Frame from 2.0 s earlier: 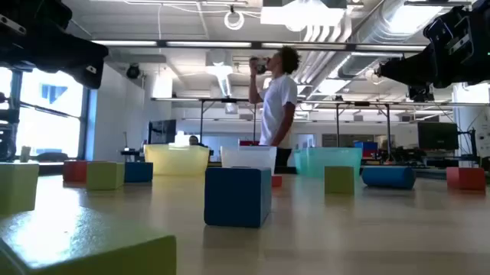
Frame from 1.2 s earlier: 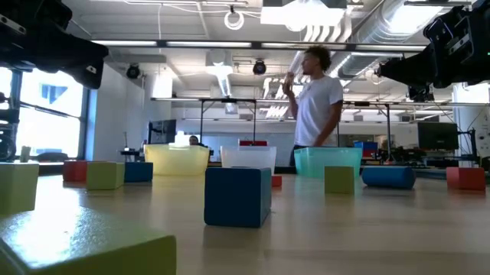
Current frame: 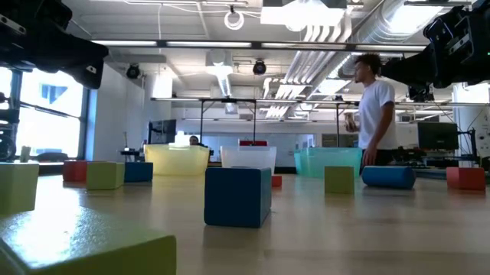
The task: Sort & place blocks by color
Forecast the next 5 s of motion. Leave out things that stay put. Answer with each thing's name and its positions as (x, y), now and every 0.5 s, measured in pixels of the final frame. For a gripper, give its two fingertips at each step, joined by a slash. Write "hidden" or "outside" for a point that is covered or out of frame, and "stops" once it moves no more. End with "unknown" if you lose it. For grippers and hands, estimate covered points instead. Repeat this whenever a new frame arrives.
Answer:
robot's left gripper: (113, 53)/(113, 53) (113, 53)/(113, 53) (113, 53)/(113, 53) (113, 50)/(113, 50) (112, 34)/(112, 34) (113, 30)/(113, 30) (126, 39)/(123, 32) outside (147, 10)/(150, 5) (161, 41)/(164, 34) (161, 92)/(171, 85)

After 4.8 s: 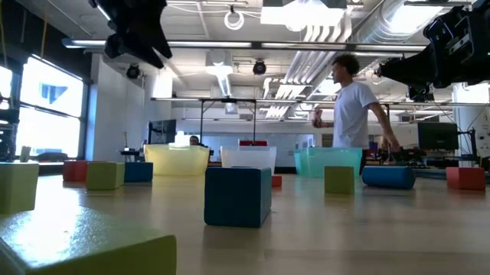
blue block: (138, 172) (138, 172) (138, 172) (138, 172) (138, 172) (149, 149) (173, 116) (185, 111) (185, 122) (182, 138) (181, 151)
robot's left gripper: (165, 70)/(173, 62) (152, 123)/(163, 120) (144, 150)/(154, 150) (139, 162)/(149, 163) (134, 177)/(141, 180) (145, 161)/(150, 161) (189, 111)/(195, 108) (190, 108)/(195, 107) (186, 121)/(192, 121) (183, 143)/(189, 143) (181, 153)/(187, 154)

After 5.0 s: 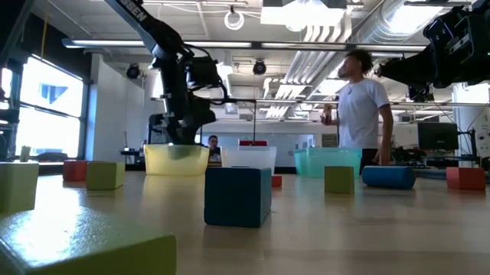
blue block: (181, 151) (182, 152) (184, 162) (185, 167) stops
robot's left gripper: (181, 153)/(187, 154) (184, 154)/(190, 154) (186, 149)/(197, 149) (204, 120)/(215, 118) (206, 99)/(216, 95) (196, 74)/(205, 68) (182, 59)/(191, 51) (184, 64)/(193, 56) stops
robot's right gripper: (379, 73)/(379, 73) (380, 73)/(380, 73) (378, 68)/(378, 68) (381, 32)/(381, 32) outside outside outside outside/(347, 20) (345, 44)/(346, 67) (322, 56)/(327, 82) (315, 85)/(321, 100)

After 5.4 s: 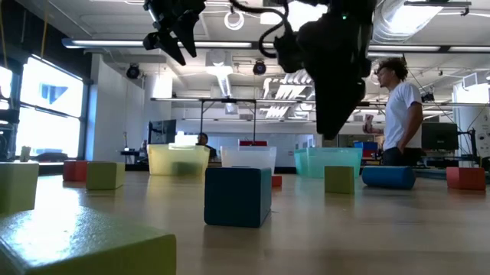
green cube: (339, 180) (339, 180) (341, 175) (335, 146) (313, 108) (314, 125) (317, 150) (322, 160) (322, 167) stops
robot's left gripper: (183, 64)/(193, 58) (183, 64)/(193, 58) (183, 64)/(193, 58) (184, 64)/(193, 57) (190, 58)/(199, 50) (185, 57)/(196, 48) (186, 55)/(197, 45) (187, 53)/(198, 42) (183, 55)/(194, 45) (205, 58)/(217, 45) (237, 82)/(250, 70)
robot's right gripper: (319, 136)/(326, 142) (327, 171)/(336, 172) (334, 179)/(338, 178) (322, 141)/(326, 141) (307, 102)/(312, 102) (311, 128)/(315, 127) (318, 156)/(321, 155) (318, 156)/(324, 153) (321, 145)/(328, 143) (319, 111)/(330, 113) (321, 95)/(332, 98)

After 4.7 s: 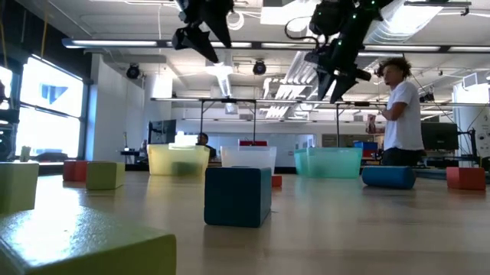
flat red block: (266, 181) (266, 181) (266, 181) (266, 181) (266, 181) (267, 152) (269, 123) (263, 118) (257, 120) (250, 121) hidden
robot's left gripper: (220, 63)/(232, 51) (243, 99)/(256, 88) (254, 136)/(268, 131) (253, 164)/(267, 165) (252, 181)/(262, 184) (255, 172)/(259, 173) (265, 124)/(270, 123) (249, 123)/(254, 122) (245, 124)/(251, 123) stops
robot's right gripper: (320, 99)/(331, 102) (321, 95)/(332, 98) (322, 95)/(334, 99) (322, 95)/(334, 99) (319, 94)/(331, 99) (312, 81)/(323, 88) (329, 64)/(342, 72) (360, 78)/(375, 85) (456, 99)/(478, 105) outside outside

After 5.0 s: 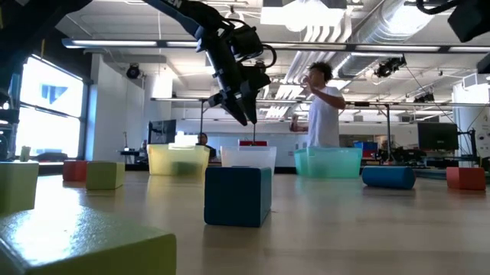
long flat blue block: hidden hidden hidden hidden hidden (448, 128) (382, 95) (353, 83) (336, 78) (322, 73) (321, 73)
robot's left gripper: (245, 124)/(253, 122) (254, 123)/(262, 118) (257, 119)/(265, 114) (257, 119)/(265, 114) (258, 119)/(266, 113) (264, 115)/(273, 107) (277, 108)/(286, 97) (303, 80)/(312, 64) (311, 73)/(319, 56) (310, 76)/(318, 60) (311, 73)/(317, 63)
robot's right gripper: outside outside outside outside outside outside (386, 104)/(387, 109) (359, 84)/(359, 85) (345, 86)/(345, 86) (334, 84)/(334, 84) (333, 83)/(334, 83)

